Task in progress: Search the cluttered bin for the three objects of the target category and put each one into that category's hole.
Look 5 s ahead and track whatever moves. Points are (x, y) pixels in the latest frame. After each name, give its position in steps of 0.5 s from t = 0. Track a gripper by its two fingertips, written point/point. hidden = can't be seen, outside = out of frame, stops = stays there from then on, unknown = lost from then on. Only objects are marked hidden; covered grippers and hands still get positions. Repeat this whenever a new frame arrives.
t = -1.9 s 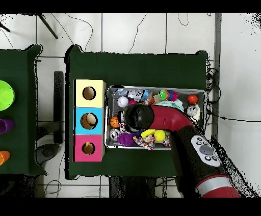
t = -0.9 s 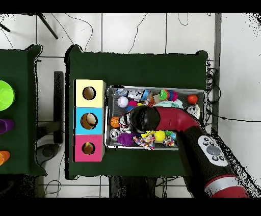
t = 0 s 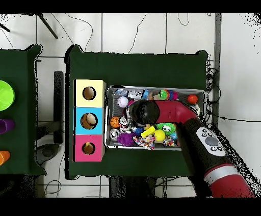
gripper: (133, 111)/(133, 111) (133, 108)/(133, 108) (133, 105)/(133, 105) (137, 104)/(137, 104) (147, 105)/(147, 105) (153, 106)/(153, 106) (153, 114)/(153, 114) (150, 121)/(150, 121) (148, 124)/(148, 124) (147, 124)/(149, 124) (145, 125)/(152, 123)

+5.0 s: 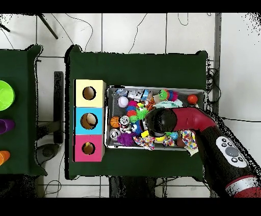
yellow block: (148, 132) (148, 132) (148, 132) (149, 132) (149, 133) (149, 134) (146, 135) (143, 136) stops
gripper: (144, 125)/(152, 123) (145, 125)/(152, 123) (146, 126)/(153, 124) (150, 127)/(157, 125) (150, 127)/(157, 125) (149, 129)/(156, 127) (144, 130)/(151, 128) (140, 130)/(147, 128) (138, 130)/(145, 128) (137, 129)/(144, 127) (135, 127)/(142, 125)

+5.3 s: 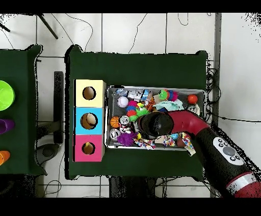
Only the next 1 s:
gripper: (133, 126)/(140, 124) (134, 124)/(141, 122) (137, 122)/(144, 119)

